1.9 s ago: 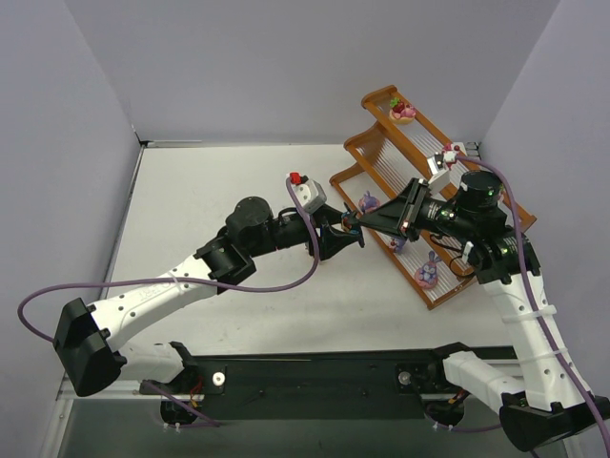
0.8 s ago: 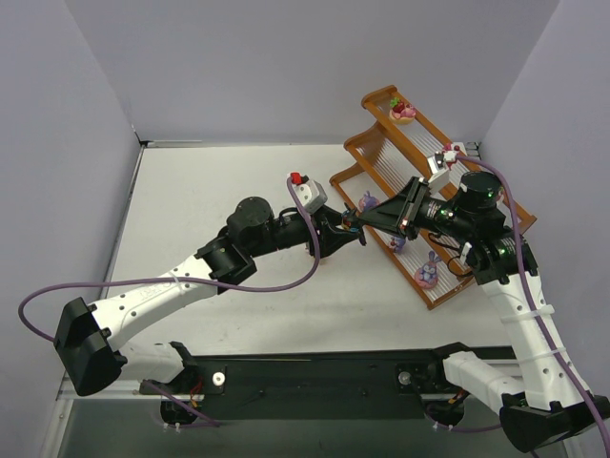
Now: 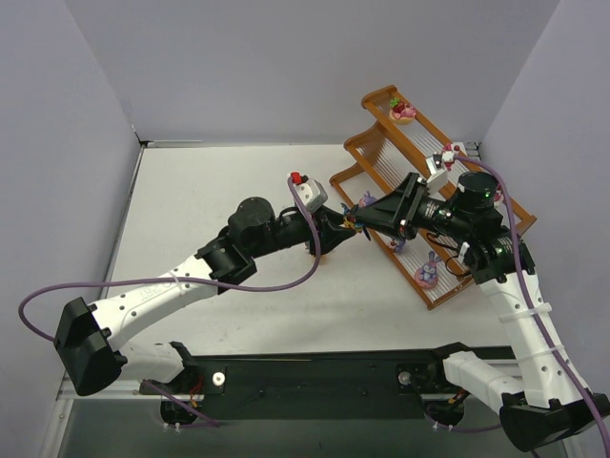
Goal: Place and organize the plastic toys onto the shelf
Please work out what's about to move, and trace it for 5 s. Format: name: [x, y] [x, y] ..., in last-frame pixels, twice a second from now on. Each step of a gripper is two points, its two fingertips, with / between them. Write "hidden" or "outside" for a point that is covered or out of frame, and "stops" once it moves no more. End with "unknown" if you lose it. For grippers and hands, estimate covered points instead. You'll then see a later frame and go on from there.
black and yellow dragon toy: [353, 220] [351, 219] [348, 222] [353, 289] [386, 309] stops
robot's left gripper: [348, 218]/[356, 230] [346, 220]/[353, 231] [345, 219]/[354, 233] [353, 226]/[357, 231] [333, 228]/[348, 243] [308, 248]/[335, 251] [305, 250]/[329, 250] [306, 251]/[326, 252] [310, 247]/[330, 248] [313, 243]/[328, 244] [323, 212]/[337, 218]
robot's right gripper: [357, 215]/[360, 221] [357, 219]/[357, 219] [351, 221]/[351, 221] [345, 224]/[345, 224] [363, 249]/[368, 253] [377, 259]/[393, 267] [381, 265]/[398, 272] [382, 267]/[399, 275] [384, 267]/[400, 275] [387, 264]/[403, 271] [396, 249]/[412, 256]

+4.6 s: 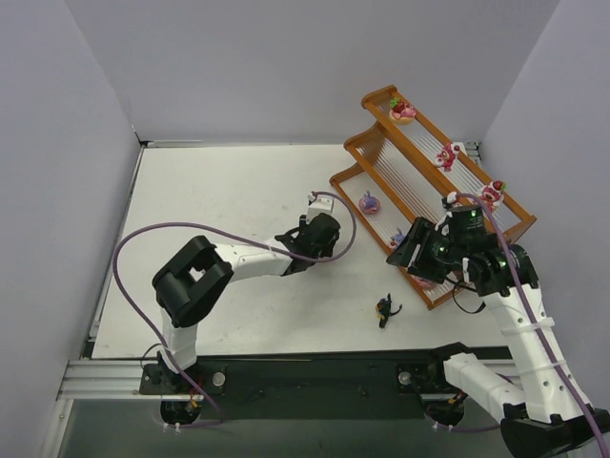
orange fox-like toy: hidden hidden [380, 160] [387, 169] [395, 178] [406, 183] stops
robot's left gripper: [313, 239]/[328, 241] [335, 198]/[348, 205] [370, 153]/[382, 163] [373, 171]/[384, 181] [388, 171]/[398, 181] [398, 179]/[407, 189] stops
robot's right gripper: [389, 260]/[405, 268] [398, 243]/[414, 251] [404, 235]/[421, 243] [414, 235]/[431, 243] [423, 243]/[442, 252] [429, 250]/[448, 258] [434, 256]/[452, 265] [434, 260]/[452, 270] stops

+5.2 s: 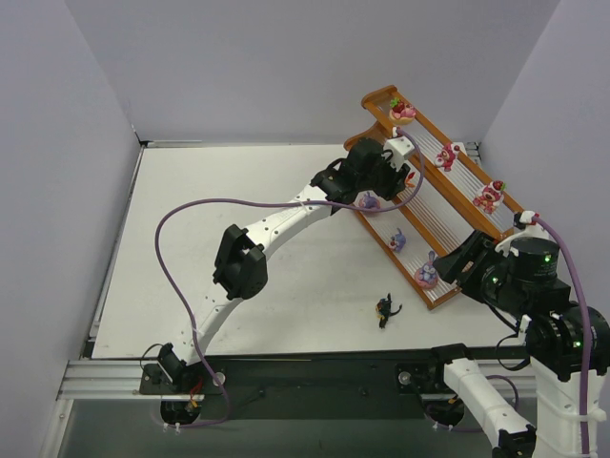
robot's left gripper: [395, 175]/[405, 186] [395, 176]/[405, 186] [395, 176]/[406, 186] [393, 174]/[408, 188] [391, 172]/[411, 191] [384, 161]/[408, 181] [320, 151]/[349, 162] [268, 172]/[298, 179] [261, 178]/[290, 184] [259, 178]/[288, 182] [257, 180]/[285, 183]
robot's right gripper: [435, 262]/[454, 272] [436, 263]/[454, 273] [436, 263]/[454, 273] [436, 263]/[454, 273] [436, 263]/[455, 273] [432, 258]/[454, 267] [396, 226]/[420, 225] [382, 206]/[399, 193] [387, 201]/[400, 188] stops

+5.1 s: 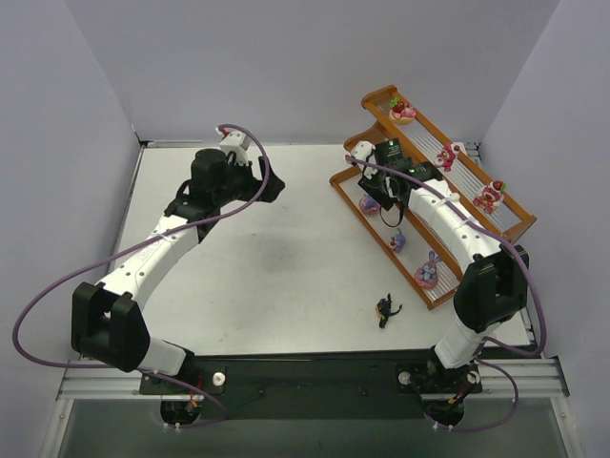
orange fox-like toy: hidden hidden [401, 179] [365, 202] [324, 253] [312, 262] [311, 262] hidden hidden hidden hidden
robot's left gripper: [256, 180]/[284, 183] [255, 181]/[283, 184] [256, 181]/[283, 184] [261, 186]/[287, 187] [238, 203]/[266, 197] [219, 206]/[247, 196] stops
robot's right gripper: [387, 198]/[396, 187] [386, 195]/[396, 187] [387, 180]/[398, 174] [349, 192]/[359, 190] [304, 267]/[313, 266] [299, 262]/[309, 261] [295, 260]/[312, 258] [303, 273]/[315, 265] [310, 275]/[317, 268] [311, 265]/[313, 263] [313, 259]/[313, 258]

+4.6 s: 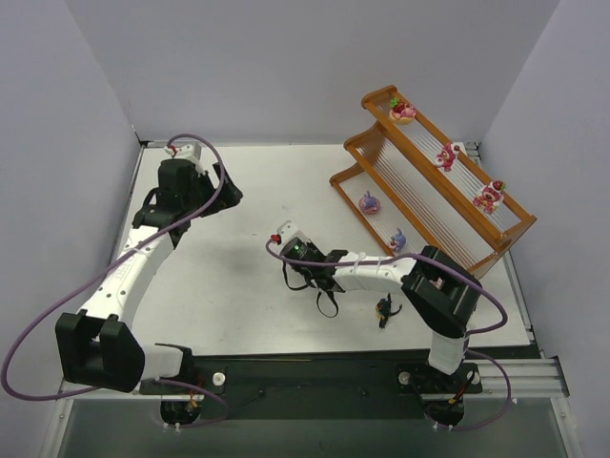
robot's left gripper: [212, 203]/[241, 193] [216, 204]/[244, 195] [230, 217]/[255, 209] [236, 224]/[260, 218] [242, 228]/[265, 222] [246, 233]/[268, 226] stops
robot's right gripper: [312, 263]/[313, 262] [316, 255]/[316, 254] [355, 191]/[356, 191] [374, 199]/[374, 199] [403, 186]/[403, 185] [401, 183]/[401, 182] [400, 174]/[401, 174] [399, 172]/[399, 172] [400, 173]/[401, 172] [398, 178]/[403, 171] [397, 180]/[408, 166]

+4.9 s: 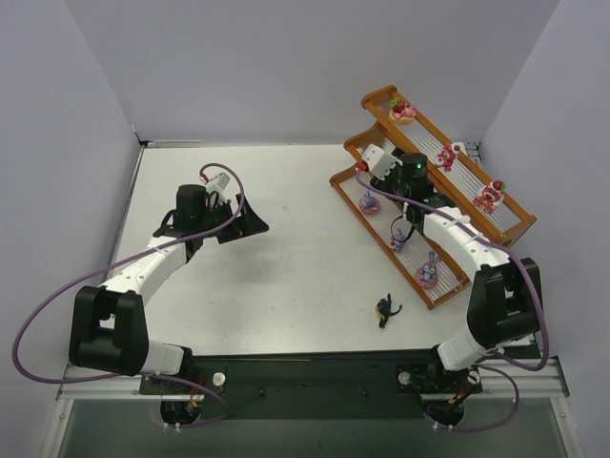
robot's right gripper: [398, 178]/[408, 165] [390, 182]/[404, 171] [374, 244]/[393, 241] [370, 309]/[392, 313] [375, 321]/[390, 325] [379, 321]/[388, 324] [385, 320]/[388, 321] [370, 292]/[371, 292] [383, 244]/[383, 244] [434, 231]/[435, 231] [447, 238]/[447, 237]

